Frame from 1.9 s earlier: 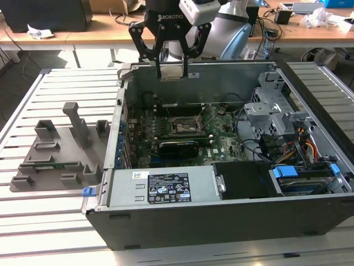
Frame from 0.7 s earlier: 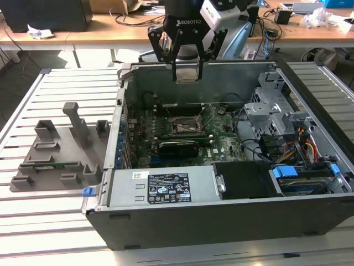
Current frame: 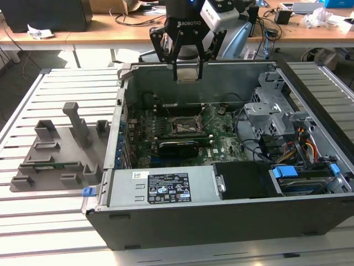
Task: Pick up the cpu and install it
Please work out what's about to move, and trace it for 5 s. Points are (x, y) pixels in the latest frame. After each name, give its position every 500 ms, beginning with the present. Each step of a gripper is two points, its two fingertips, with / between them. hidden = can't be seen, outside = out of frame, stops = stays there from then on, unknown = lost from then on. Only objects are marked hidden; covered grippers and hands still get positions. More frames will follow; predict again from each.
silver CPU chip: (187, 75) (187, 75) (188, 75) (190, 76) (190, 77) (191, 78) (191, 79) (192, 80) (192, 81) (192, 83) (192, 84)
gripper: (198, 81)/(177, 83) (198, 81)/(177, 82) (198, 81)/(178, 82) (200, 82)/(180, 83) (200, 82)/(180, 84) (201, 83)/(181, 84) (201, 84)/(182, 86) (202, 85)/(182, 86) (203, 86)/(183, 87) (202, 88)/(183, 90) (202, 89)/(183, 91)

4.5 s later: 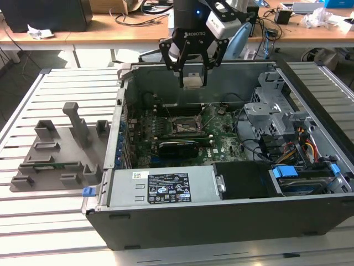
silver CPU chip: (192, 83) (192, 84) (192, 86) (192, 87) (192, 88) stops
gripper: (202, 88)/(183, 90) (202, 89)/(183, 91) (202, 90)/(183, 92) (202, 91)/(183, 93) (202, 92)/(183, 94) (202, 94)/(183, 95) (201, 95)/(183, 97) (201, 96)/(183, 98) (201, 97)/(182, 99) (201, 97)/(182, 99) (199, 93)/(182, 95)

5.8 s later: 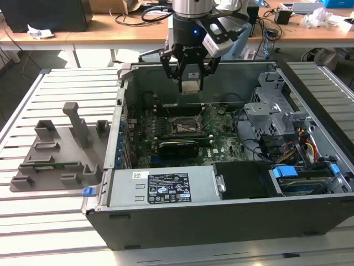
silver CPU chip: (190, 88) (191, 89) (191, 90) (191, 91) (190, 93) (190, 95) (190, 96) (189, 98) stops
gripper: (199, 92)/(181, 94) (199, 93)/(182, 95) (199, 94)/(182, 96) (199, 94)/(182, 96) (199, 95)/(182, 97) (199, 99)/(181, 101) (198, 100)/(181, 102) (198, 101)/(181, 103) stops

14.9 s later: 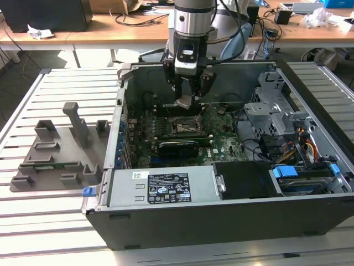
gripper: (193, 109)/(179, 102) (193, 109)/(179, 102) (193, 109)/(179, 102) (192, 109)/(179, 102) (192, 110)/(179, 102) (190, 110)/(179, 102) (189, 110)/(179, 102) (188, 110)/(179, 102) (187, 111)/(179, 101) stops

